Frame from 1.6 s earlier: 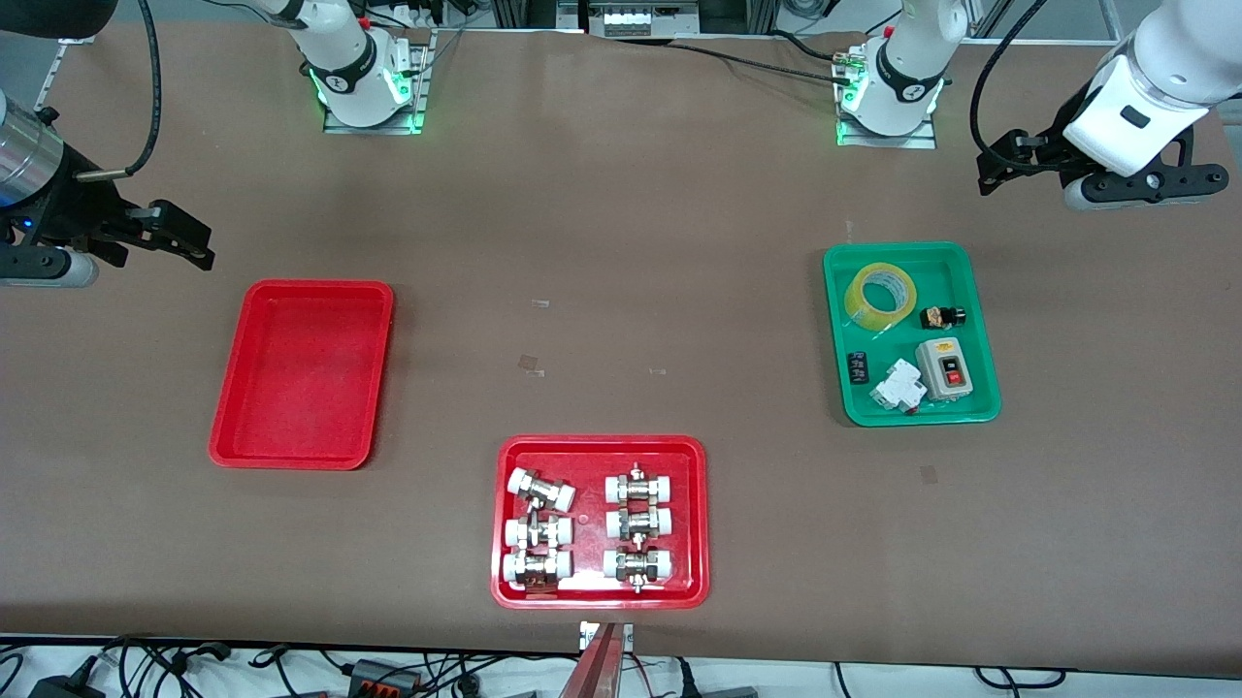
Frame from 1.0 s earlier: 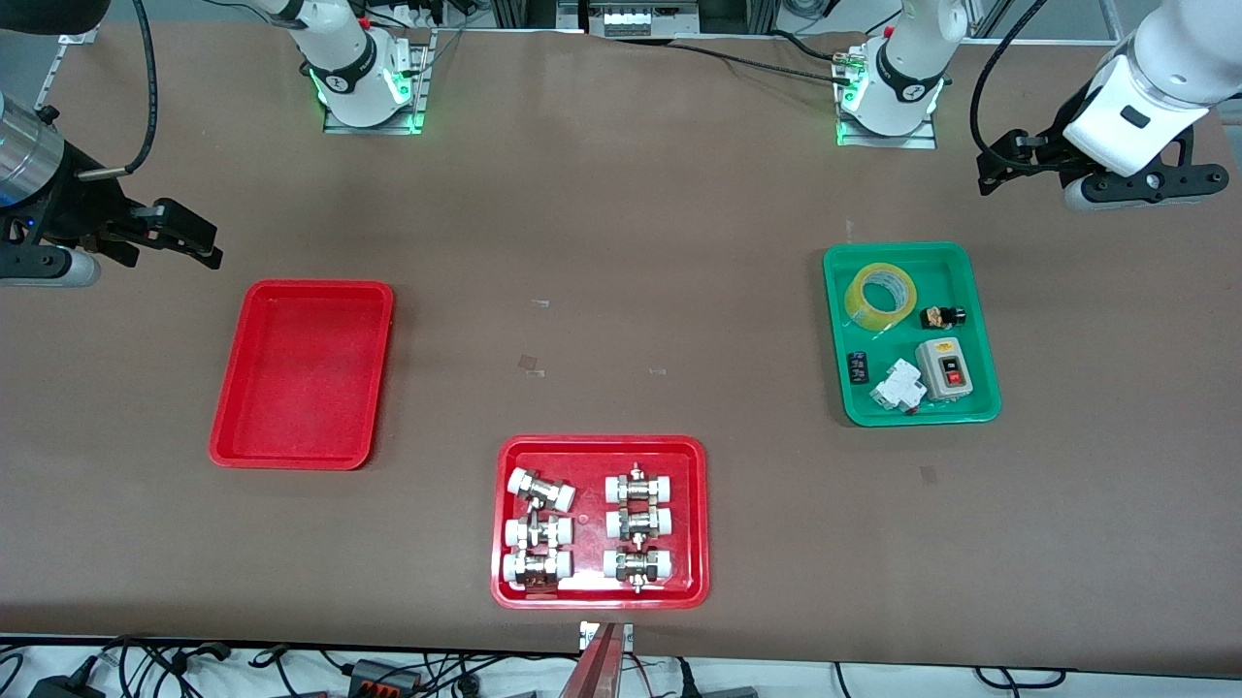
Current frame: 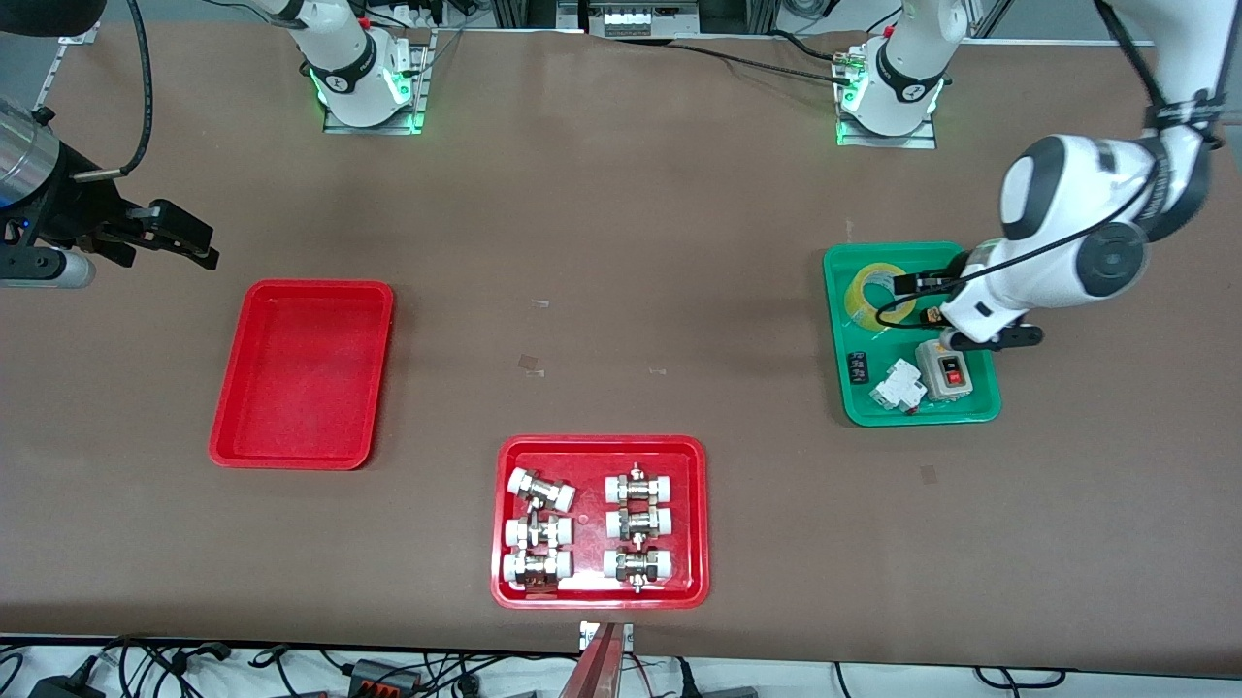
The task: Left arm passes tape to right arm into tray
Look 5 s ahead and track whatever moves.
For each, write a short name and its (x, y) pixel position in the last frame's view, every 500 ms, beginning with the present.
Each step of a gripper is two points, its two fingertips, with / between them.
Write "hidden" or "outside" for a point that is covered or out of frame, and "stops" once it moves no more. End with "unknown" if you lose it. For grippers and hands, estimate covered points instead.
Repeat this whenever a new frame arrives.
yellow tape roll: (879, 295) (879, 295) (879, 295) (879, 292) (879, 286) (892, 282) (891, 278) (807, 272) (695, 275) (618, 272) (533, 262)
robot's left gripper: (898, 287)/(952, 283) (882, 281)/(933, 277) (882, 281)/(931, 276) (884, 283)/(921, 280) (897, 284)/(908, 284) (914, 285)/(925, 285) (931, 278)/(944, 279) (830, 271)/(843, 272) (719, 275)/(733, 277) (643, 269)/(658, 268) (558, 255)/(571, 253)
robot's right gripper: (134, 259)/(210, 262) (134, 259)/(210, 262) (134, 259)/(210, 262) (136, 259)/(211, 261) (165, 252)/(237, 253) (217, 253)/(279, 250) (234, 257)/(294, 254) (258, 263)/(311, 259) (291, 279)/(334, 269) (312, 294)/(342, 280) (342, 303)/(363, 284)

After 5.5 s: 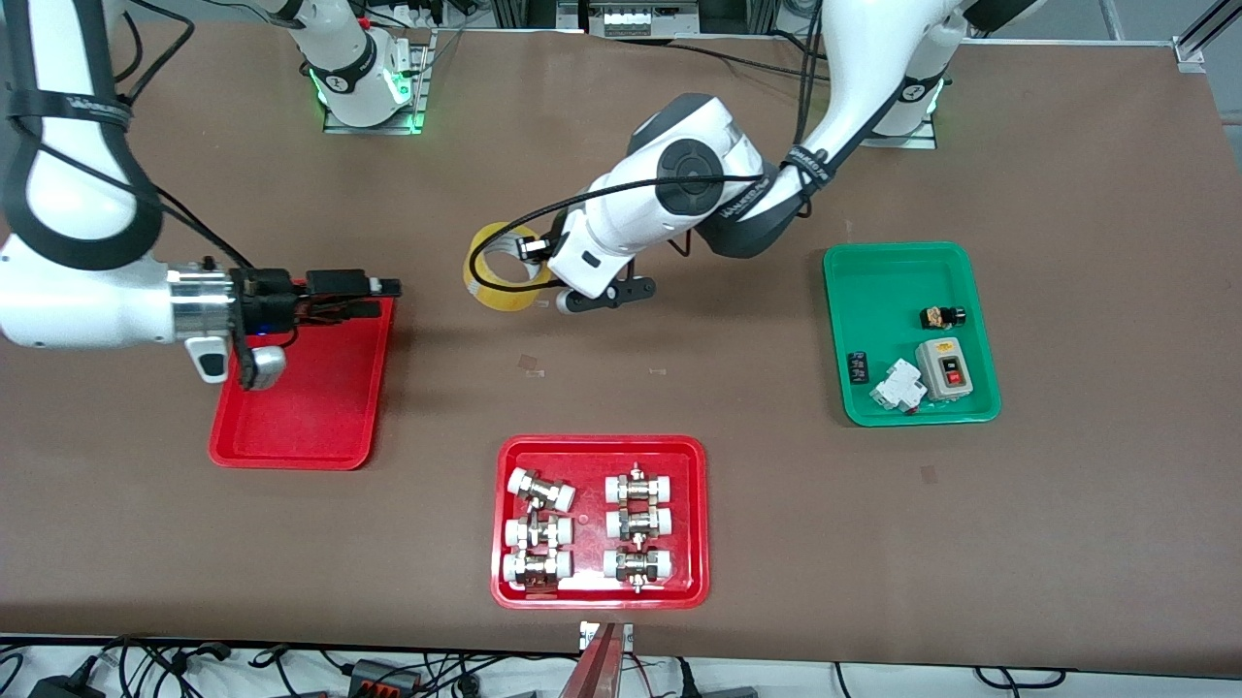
yellow tape roll: (508, 266) (472, 264) (476, 280) (477, 283) (468, 288) (423, 308) (379, 329) (346, 338) (321, 340) (304, 353) (299, 363)
robot's left gripper: (528, 259)/(541, 256) (492, 254)/(504, 250) (498, 271)/(510, 267) (498, 274)/(510, 270) (496, 277)/(517, 272) (532, 306)/(584, 285) (698, 287)/(753, 256) (812, 229)/(882, 215) (837, 196)/(911, 184) (923, 221)/(1000, 222) (945, 220)/(1021, 224)
robot's right gripper: (382, 307)/(401, 288) (424, 299)/(448, 277) (432, 295)/(455, 273) (439, 292)/(454, 277) (440, 291)/(454, 277) (435, 292)/(450, 278) (356, 317)/(365, 307) (316, 327)/(323, 316) (300, 331)/(306, 319) (264, 352)/(284, 325) (222, 357)/(265, 325)

